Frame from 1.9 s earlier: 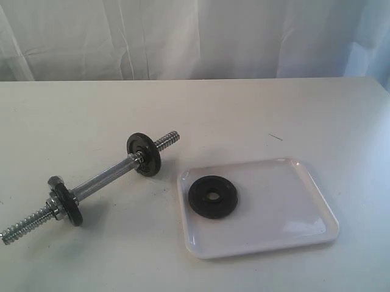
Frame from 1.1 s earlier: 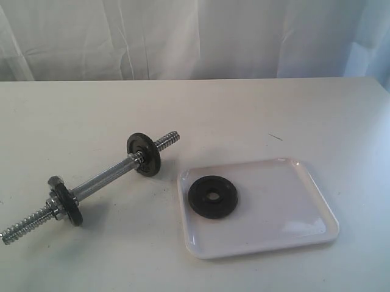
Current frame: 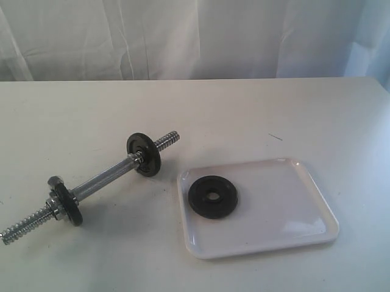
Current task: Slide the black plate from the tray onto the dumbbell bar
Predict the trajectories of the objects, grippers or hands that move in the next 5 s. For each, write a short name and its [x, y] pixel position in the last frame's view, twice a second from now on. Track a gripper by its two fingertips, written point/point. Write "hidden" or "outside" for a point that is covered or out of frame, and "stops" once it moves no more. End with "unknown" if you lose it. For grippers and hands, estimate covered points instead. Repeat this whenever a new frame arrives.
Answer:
chrome dumbbell bar with plates: [105, 179] [105, 179] [105, 179] [105, 179] [105, 179] [105, 179] [105, 179] [105, 178] [109, 170] [110, 168] [111, 167]
robot's left gripper: outside [31, 112]/[33, 113] [70, 131]/[104, 142] [97, 150]/[127, 165] [111, 168]/[140, 185] [110, 173]/[139, 190] [113, 176]/[135, 190] [121, 179]/[132, 186] [126, 166]/[137, 173] [131, 151]/[141, 158] [128, 167]/[137, 175]

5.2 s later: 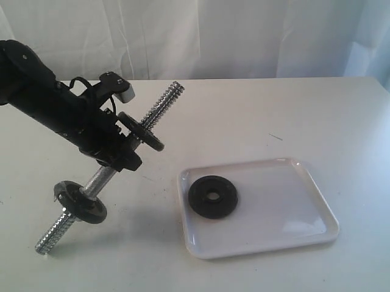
robot's right gripper: outside outside outside [266, 129]/[317, 107] [207, 179]/[254, 162] [209, 197]/[241, 160] [206, 208]/[230, 170] [196, 213]/[218, 173] [202, 224]/[221, 182] [198, 217]/[218, 176] [198, 217]/[218, 176]

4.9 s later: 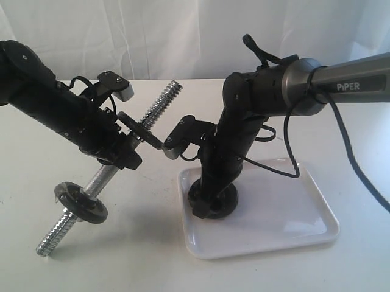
black weight plate: [213, 196] [213, 196] [213, 197] [212, 200] [214, 201] [216, 203] [218, 204] [223, 206] [227, 200] [232, 184] [234, 153]
chrome dumbbell bar with plates: [112, 166] [112, 166] [112, 166] [112, 166] [112, 166] [112, 166] [112, 166] [112, 167] [112, 167] [106, 171] [100, 176]
robot's left gripper: [130, 154]/[141, 162] [130, 154]/[141, 162] [130, 154]/[141, 162] [130, 154]/[141, 161] [130, 154]/[141, 162] [130, 154]/[141, 162] [130, 154]/[141, 162] [130, 154]/[141, 162] [130, 155]/[141, 162] [126, 158]/[136, 167] [117, 166]/[127, 175]
robot's right gripper: [198, 217]/[218, 176] [198, 219]/[220, 179] [201, 224]/[222, 183] [195, 226]/[216, 185] [201, 226]/[224, 188] [202, 226]/[224, 189] [204, 227]/[228, 190] [204, 226]/[228, 189] [208, 218]/[232, 180] [208, 193]/[239, 163] [208, 154]/[243, 144]

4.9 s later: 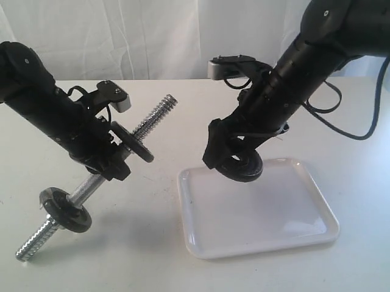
black weight plate: [238, 161] [222, 125] [213, 108] [230, 109] [229, 113] [223, 113] [218, 112] [213, 111] [214, 119] [211, 122] [203, 126]
chrome dumbbell bar with plates: [100, 175] [99, 180] [116, 184] [119, 186] [124, 186] [124, 186] [124, 186] [124, 186] [124, 186] [125, 185] [127, 182]
robot's left gripper: [119, 164]/[129, 173] [120, 169]/[129, 178] [136, 174]/[144, 185] [141, 177]/[148, 188] [147, 178]/[152, 189] [147, 177]/[153, 189] [147, 177]/[153, 189] [147, 178]/[153, 190] [147, 178]/[152, 191] [148, 177]/[153, 190] [150, 174]/[155, 187]
robot's right gripper: [208, 164]/[244, 148] [196, 113]/[228, 119] [189, 89]/[220, 106] [209, 89]/[235, 112] [208, 93]/[234, 117] [198, 94]/[225, 118] [189, 89]/[217, 114] [187, 93]/[215, 116] [188, 98]/[217, 119] [186, 105]/[217, 124] [175, 109]/[205, 129]

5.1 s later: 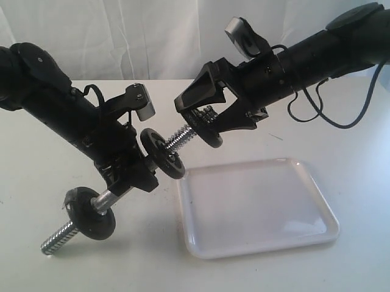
black weight plate: [202, 127] [202, 127] [197, 127] [181, 130] [157, 132] [155, 128] [156, 127] [158, 133] [161, 148] [159, 146] [154, 146]
chrome dumbbell bar with plates: [127, 182] [127, 182] [127, 182] [124, 176] [119, 166] [117, 166] [118, 164] [118, 167] [118, 174] [122, 176] [133, 180]
robot's left gripper: [150, 174]/[156, 186] [150, 174]/[156, 186] [150, 174]/[155, 186] [150, 170]/[155, 182] [140, 156]/[146, 170] [137, 153]/[145, 165] [137, 149]/[145, 161] [138, 157]/[147, 168] [139, 169]/[150, 178] [138, 169]/[151, 172] [136, 174]/[152, 173]
robot's right gripper: [175, 108]/[205, 129] [175, 109]/[205, 129] [172, 104]/[205, 128] [170, 91]/[203, 115] [183, 77]/[221, 91] [252, 103]/[305, 98] [276, 122]/[336, 116] [310, 173]/[315, 173] [327, 160]/[328, 160] [334, 149]/[334, 149] [336, 145]/[336, 145]

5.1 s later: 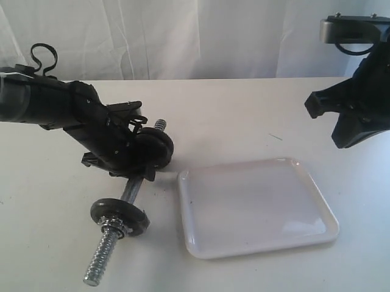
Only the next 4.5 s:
black weight plate: [154, 146] [151, 147] [149, 147] [147, 148] [153, 148] [168, 148] [174, 150] stops
chrome dumbbell bar with plates: [136, 181] [137, 183] [139, 184] [140, 185] [148, 185] [160, 185] stops
robot's left gripper: [139, 176]/[156, 173] [139, 181]/[156, 176] [143, 181]/[160, 176] [143, 182]/[160, 176] [142, 181]/[162, 172] [141, 137]/[164, 125] [119, 156]/[122, 156] [113, 182]/[115, 182] [76, 214]/[79, 214] [82, 239]/[85, 240]
robot's right gripper: [338, 143]/[338, 143] [341, 138]/[341, 138] [346, 132]/[346, 132] [346, 132]/[346, 132] [345, 132]/[345, 132] [345, 132]/[345, 132] [348, 129]/[348, 129] stops

